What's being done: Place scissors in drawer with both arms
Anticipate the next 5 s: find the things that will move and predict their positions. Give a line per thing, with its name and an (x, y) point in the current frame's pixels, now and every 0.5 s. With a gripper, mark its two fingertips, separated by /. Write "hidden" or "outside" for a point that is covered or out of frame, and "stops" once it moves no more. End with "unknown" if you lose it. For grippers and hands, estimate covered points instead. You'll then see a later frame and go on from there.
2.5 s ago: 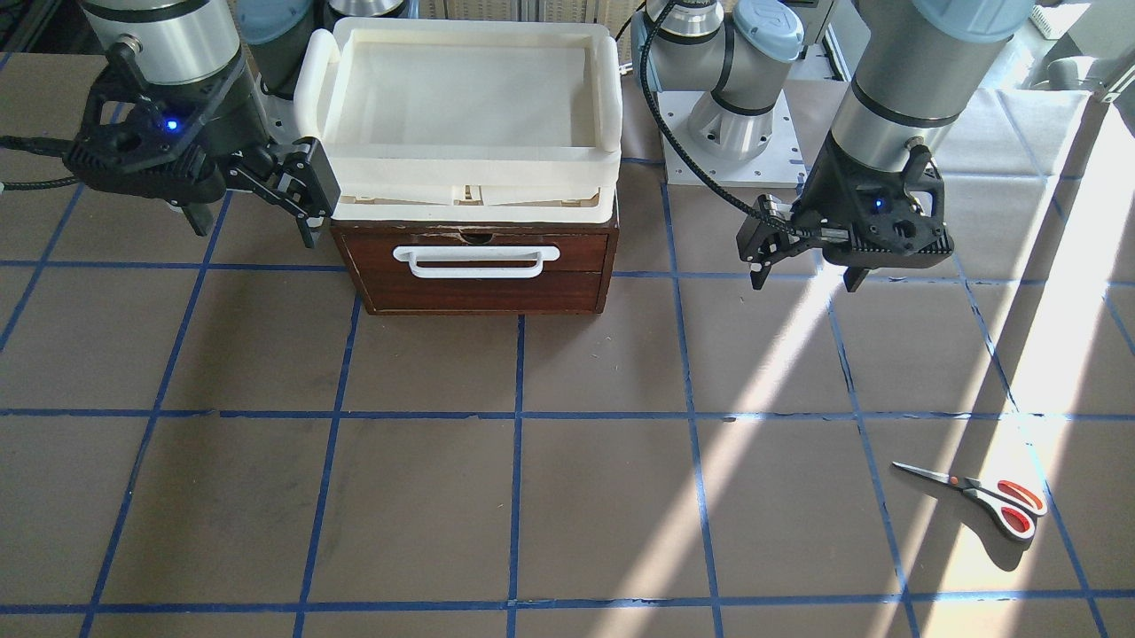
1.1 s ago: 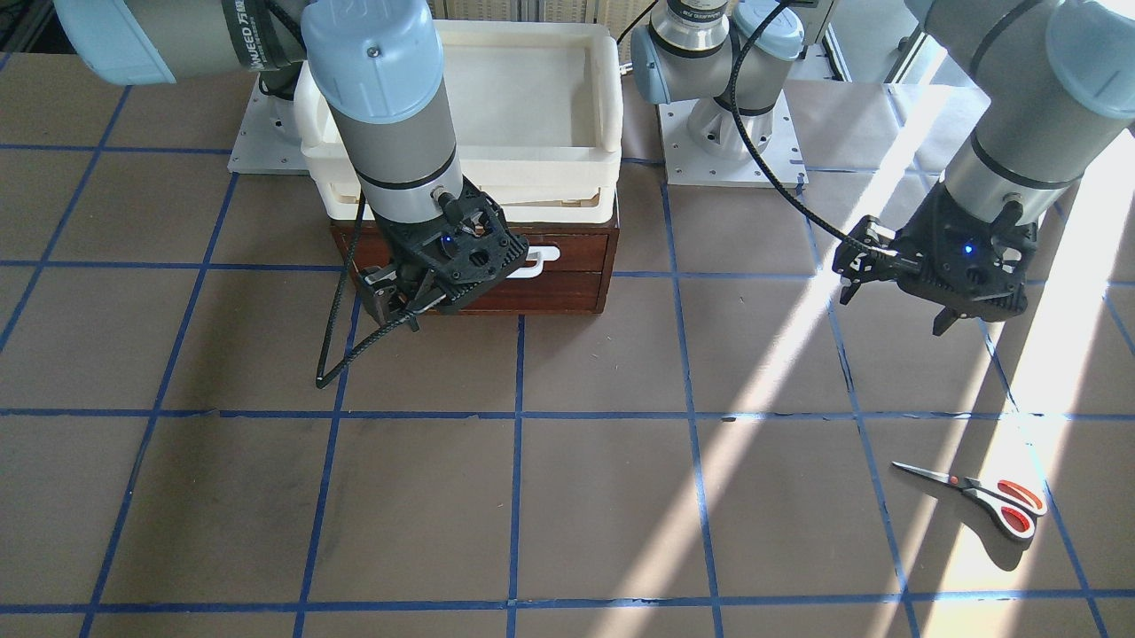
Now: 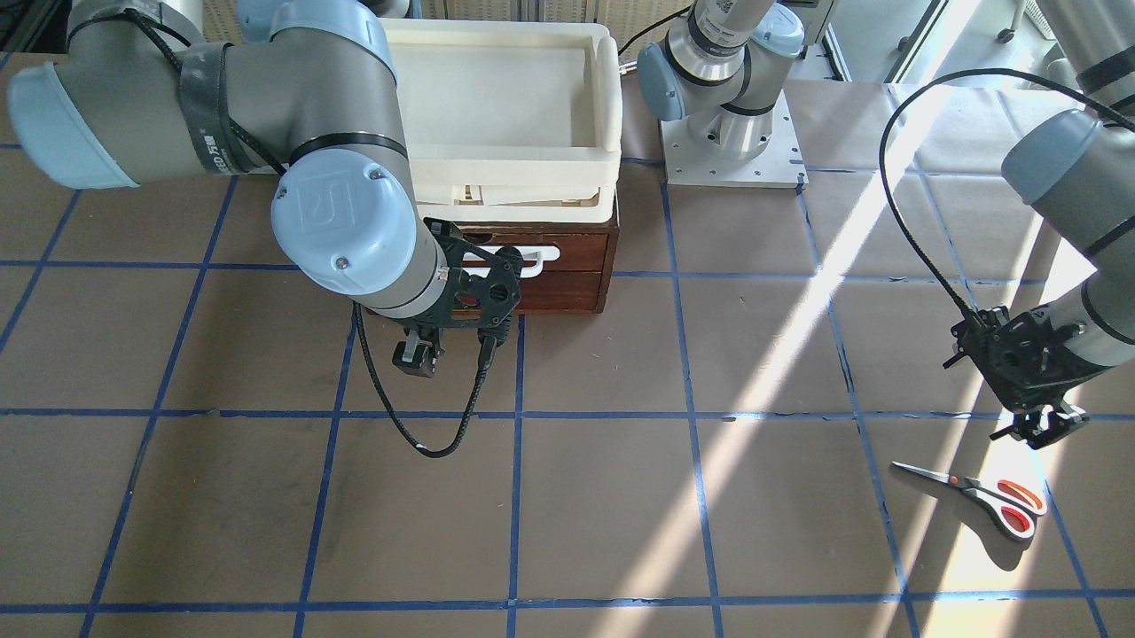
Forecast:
red and grey scissors: (986, 496) (986, 496) (986, 496) (986, 496) (986, 496) (986, 496) (986, 496) (986, 491) (984, 479) (978, 464) (973, 462)
wooden drawer with white handle: (477, 234) (477, 234) (477, 234) (477, 234) (477, 234) (477, 234) (477, 234) (477, 238) (476, 248) (475, 263) (473, 282)
robot's left gripper: (989, 431)/(946, 367) (984, 466)/(962, 400) (985, 497)/(979, 434) (981, 516)/(980, 454) (972, 521)/(970, 460) (964, 515)/(961, 461) (963, 507)/(961, 469) (961, 499)/(960, 481) (959, 489)/(959, 469) (955, 471)/(952, 450) (949, 470)/(946, 450)
robot's right gripper: (453, 272)/(435, 346) (454, 271)/(457, 343) (479, 270)/(481, 336) (483, 253)/(485, 315) (481, 248)/(483, 308) (474, 252)/(478, 309) (473, 258)/(476, 310) (472, 272)/(475, 316) (471, 296)/(475, 337) (470, 327)/(474, 369) (467, 363)/(470, 406)

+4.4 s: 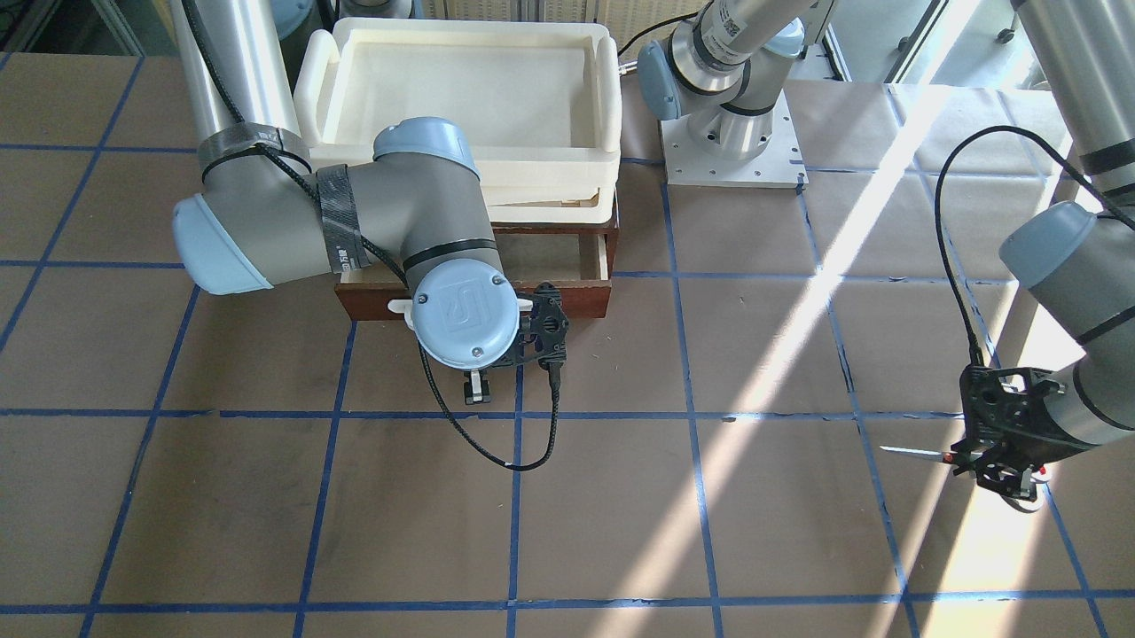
red and grey scissors: (979, 464) (974, 462) (971, 461) (965, 460) (948, 458) (931, 456) (910, 451) (811, 408) (706, 361) (609, 322) (563, 301)
wooden drawer with white handle: (475, 259) (473, 278) (471, 295) (470, 308) stops
robot's left gripper: (957, 473)/(955, 453) (950, 470)/(947, 449) (947, 469)/(943, 448) (945, 469)/(942, 448) (946, 469)/(943, 448) (941, 473)/(937, 452) (891, 459)/(887, 437) (796, 421)/(791, 398) (678, 368)/(674, 346) (575, 326)/(572, 305) (532, 305)/(531, 285)
robot's right gripper: (471, 320)/(474, 361) (469, 356)/(472, 399) (464, 381)/(467, 424) (464, 394)/(467, 439) (462, 385)/(466, 447) (455, 369)/(459, 444) (409, 335)/(395, 414) (357, 263)/(289, 325) (366, 221)/(273, 253) (380, 193)/(283, 207) (379, 192)/(281, 201)

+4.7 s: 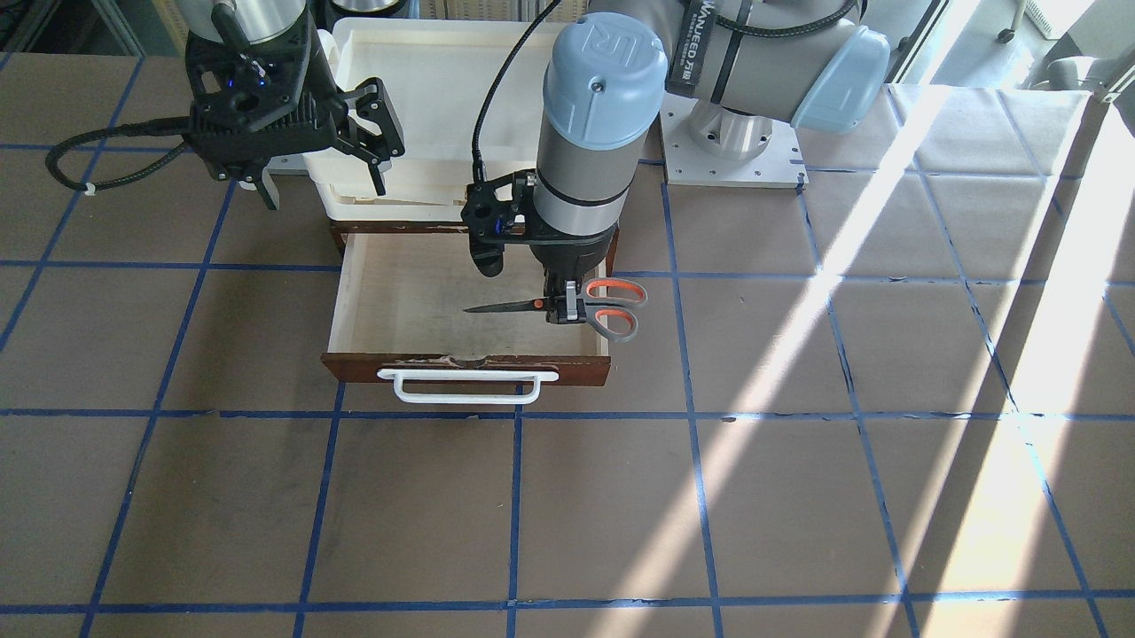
red and grey scissors: (575, 308) (557, 297) (542, 288) (535, 291) (531, 298) (527, 306) (525, 315) stops
robot's left gripper: (554, 317)/(551, 296) (527, 301)/(526, 281) (523, 296)/(522, 276) (515, 295)/(514, 275) (511, 300)/(510, 281) (507, 310)/(506, 291) (511, 323)/(503, 271) (537, 319)/(499, 263) (674, 339)/(598, 295) (788, 338)/(700, 314) (825, 286)/(736, 276)
robot's right gripper: (380, 192)/(282, 204) (379, 193)/(281, 201) (379, 195)/(281, 202) (375, 199)/(277, 205) (366, 205)/(269, 203) (340, 211)/(240, 202) (348, 214)/(249, 206) (370, 211)/(273, 208) (376, 215)/(279, 214) (364, 225)/(266, 225) (317, 244)/(219, 242)

